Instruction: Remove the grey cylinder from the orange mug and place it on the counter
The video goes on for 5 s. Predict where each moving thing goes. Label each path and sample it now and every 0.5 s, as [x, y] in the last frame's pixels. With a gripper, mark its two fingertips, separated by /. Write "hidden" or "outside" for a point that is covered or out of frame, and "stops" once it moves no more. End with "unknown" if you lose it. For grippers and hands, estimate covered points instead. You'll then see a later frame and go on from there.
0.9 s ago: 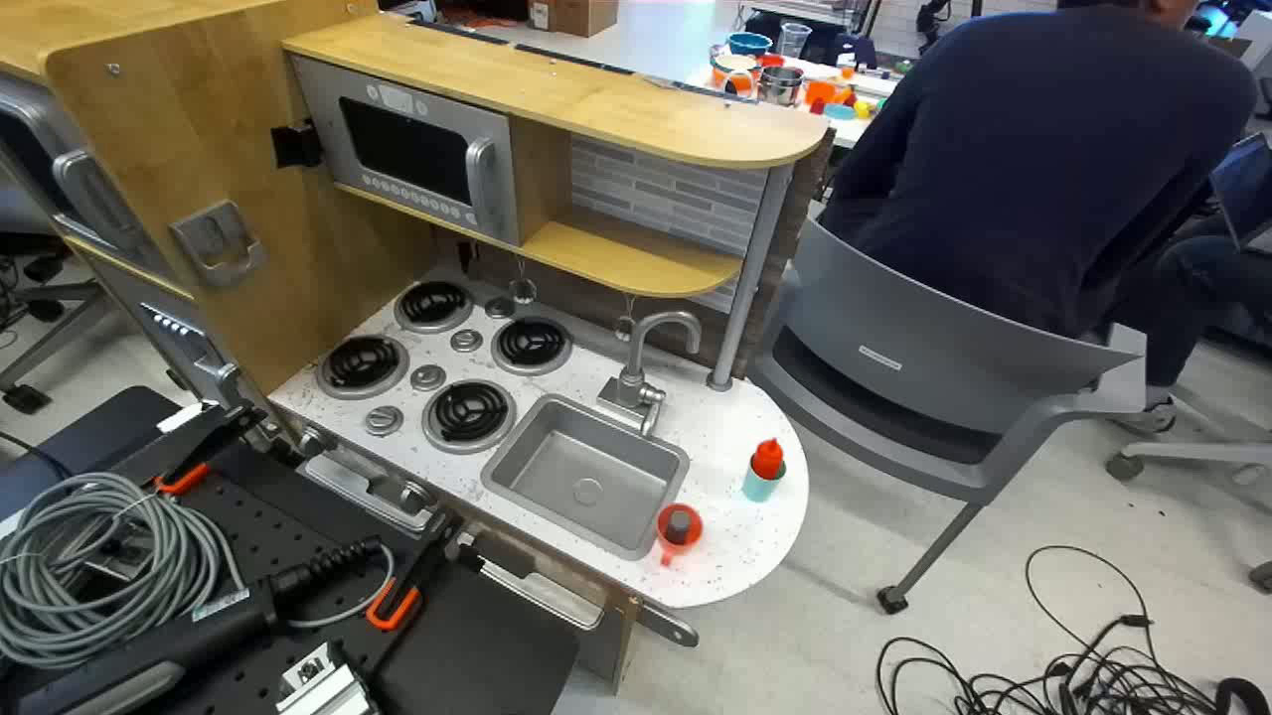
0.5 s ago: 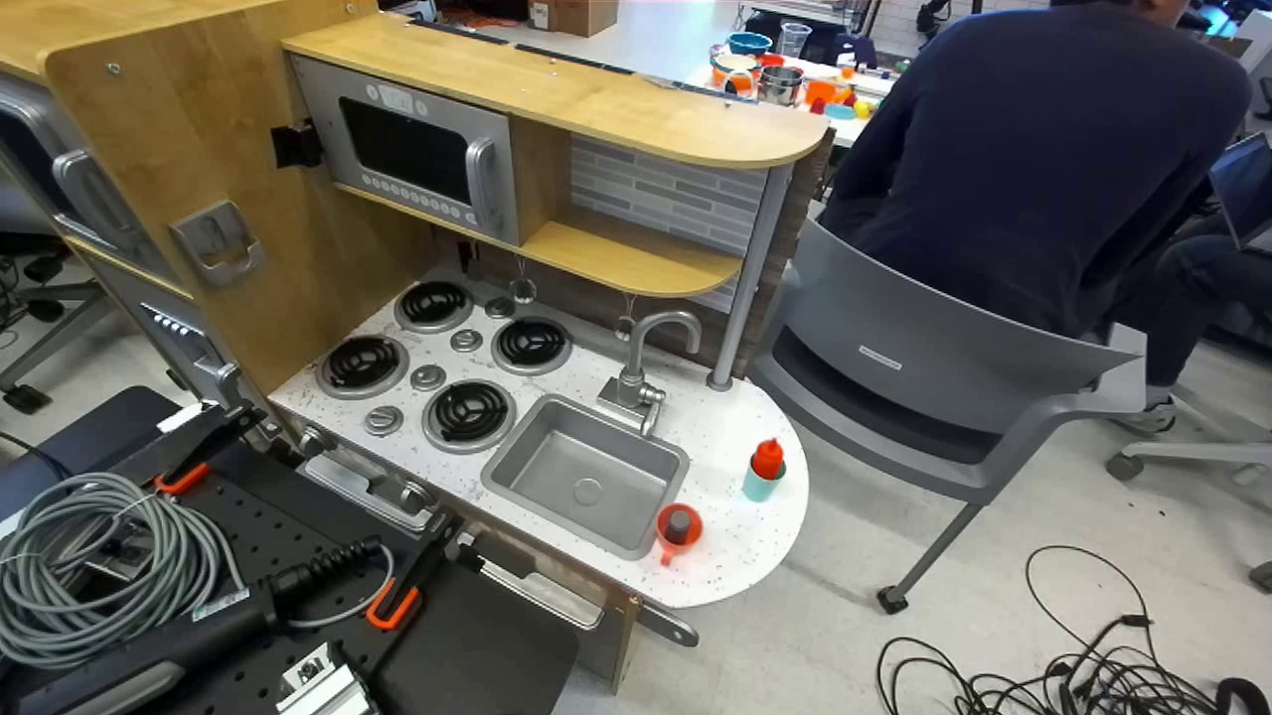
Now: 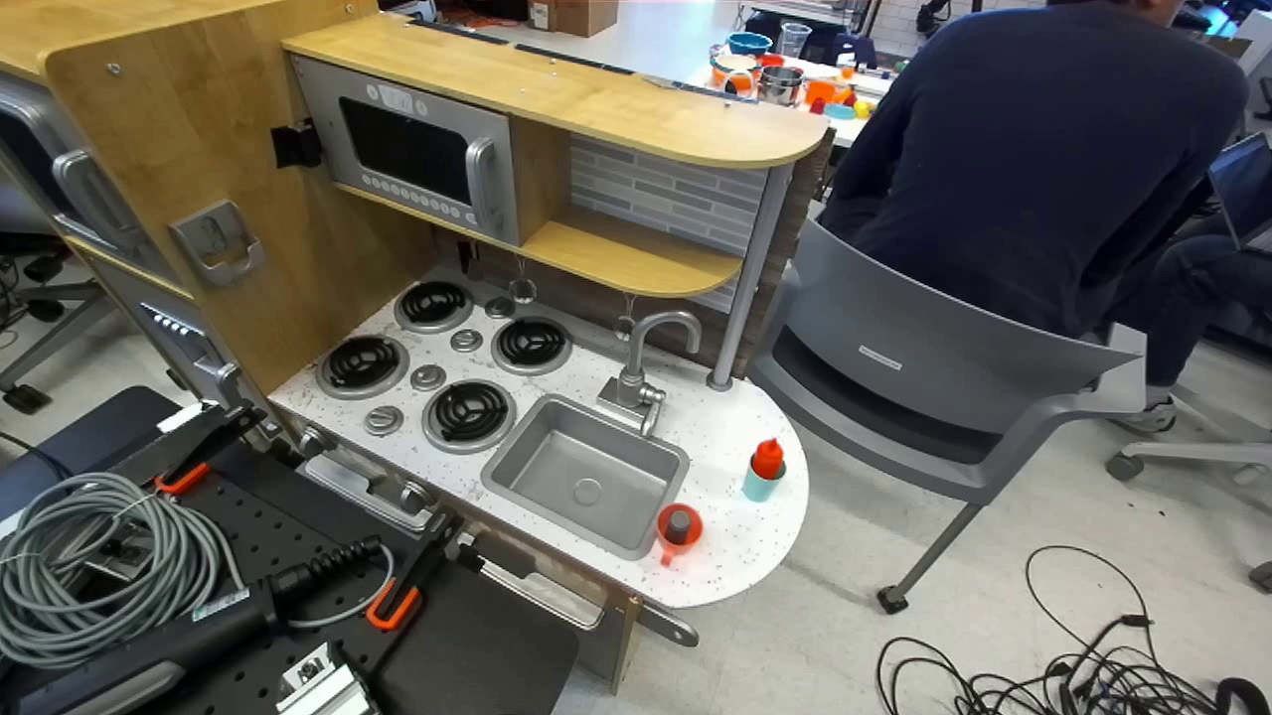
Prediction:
gripper: outside [6, 36]/outside [319, 167]/[229, 115] [511, 290]/[400, 242] [635, 392]/[536, 348] [709, 450]/[616, 407] [741, 509]/[653, 467] [759, 547]/[674, 506] [752, 571]/[672, 532] [732, 576]/[659, 542] [723, 566]/[653, 536]

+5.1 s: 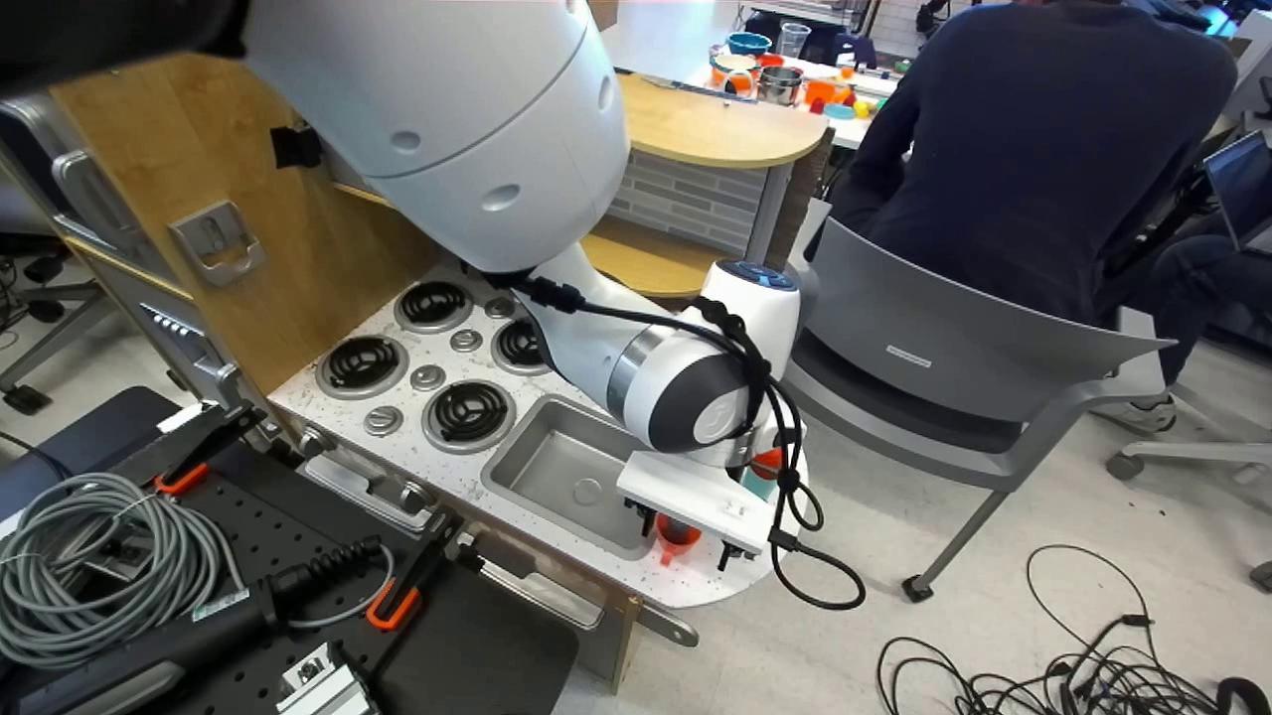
grey cylinder: [678, 528] [678, 528] [677, 526] [676, 515] [688, 495] [729, 485] [766, 507] [771, 531] [738, 536] stops
gripper: [722, 564]/[652, 534] [710, 544]/[642, 519] [693, 531]/[656, 519] [687, 520]/[665, 513] [697, 504]/[673, 495] [744, 484]/[720, 470] [782, 507]/[759, 491] [784, 538]/[764, 521] [749, 542]/[730, 525] [744, 547]/[726, 530] [764, 546]/[720, 509]

